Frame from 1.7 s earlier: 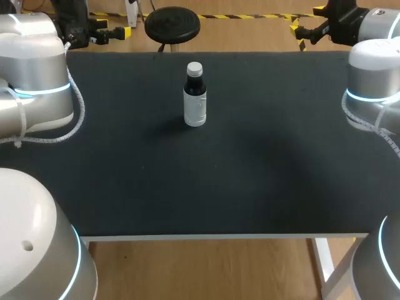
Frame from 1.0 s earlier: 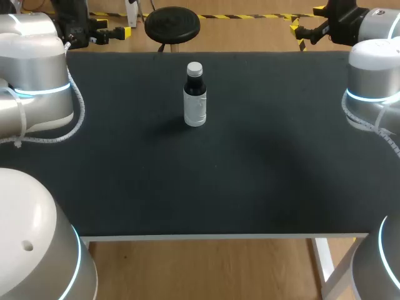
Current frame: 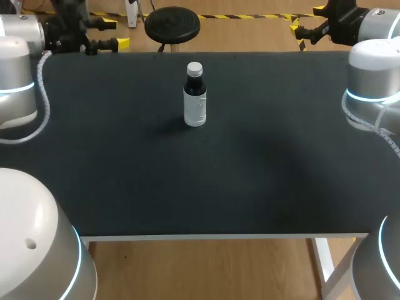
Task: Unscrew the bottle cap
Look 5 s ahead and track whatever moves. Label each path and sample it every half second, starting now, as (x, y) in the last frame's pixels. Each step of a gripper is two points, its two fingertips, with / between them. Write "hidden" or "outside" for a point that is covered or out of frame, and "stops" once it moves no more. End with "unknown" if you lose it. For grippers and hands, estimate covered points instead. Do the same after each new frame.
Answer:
robot's left gripper: (118, 24)/(129, 39) (130, 42)/(132, 61) (147, 57)/(145, 77) (162, 66)/(159, 85) (178, 73)/(174, 92) (189, 74)/(184, 94) (194, 75)/(189, 94) (202, 72)/(197, 91) (202, 72)/(197, 89) (202, 72)/(198, 87) (201, 75)/(198, 83)

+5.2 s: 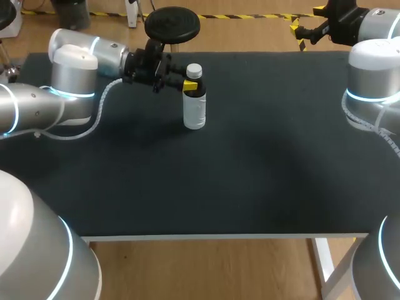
robot's right gripper: (290, 27)/(311, 11) (290, 27)/(310, 11) (290, 27)/(310, 11) (284, 28)/(301, 12) (276, 33)/(286, 15) (259, 38)/(264, 20) (248, 44)/(251, 27) (249, 43)/(250, 26) (235, 49)/(235, 31) (220, 56)/(220, 39) (207, 65)/(209, 47)

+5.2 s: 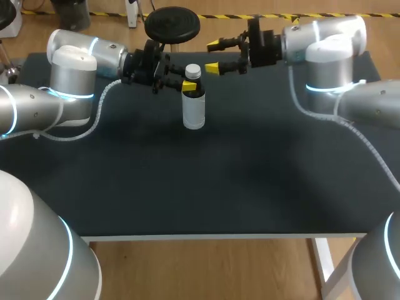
robot's right gripper: (204, 66)/(205, 49) (199, 69)/(199, 52) (196, 73)/(196, 55) (192, 75)/(192, 58) (188, 76)/(188, 58) (188, 72)/(188, 64) (190, 71)/(188, 64) (190, 72)/(185, 64) (189, 72)/(182, 65) (196, 74)/(178, 60) (196, 67)/(181, 56)

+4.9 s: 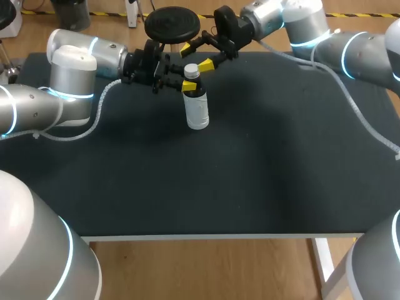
robot's right gripper: (196, 68)/(180, 56) (200, 68)/(185, 56) (199, 67)/(188, 54) (193, 69)/(189, 55) (186, 71)/(190, 56) (182, 74)/(190, 58) (182, 71)/(189, 58) (184, 70)/(187, 62) (186, 71)/(185, 63) (189, 70)/(185, 62) (189, 73)/(182, 65)

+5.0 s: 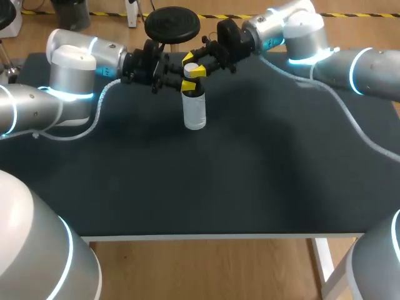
robot's right gripper: (189, 73)/(182, 65) (189, 73)/(181, 66) (195, 77)/(178, 62) (197, 69)/(180, 55) (199, 67)/(184, 52) (197, 66)/(184, 52) (195, 68)/(188, 52) (190, 72)/(190, 55) (184, 74)/(191, 57) (181, 75)/(189, 58) (181, 71)/(185, 63)

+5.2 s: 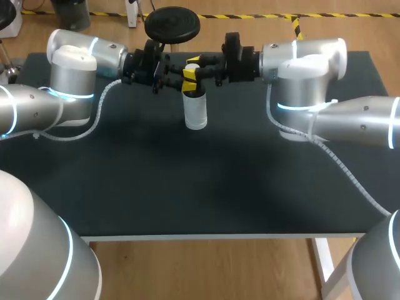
robot's right gripper: (182, 72)/(185, 64) (185, 72)/(185, 64) (185, 71)/(181, 64) (186, 73)/(179, 66) (190, 72)/(181, 66) (190, 75)/(178, 65) (199, 76)/(180, 62) (200, 67)/(184, 53) (200, 72)/(187, 56) (199, 71)/(187, 56) (194, 74)/(188, 57)

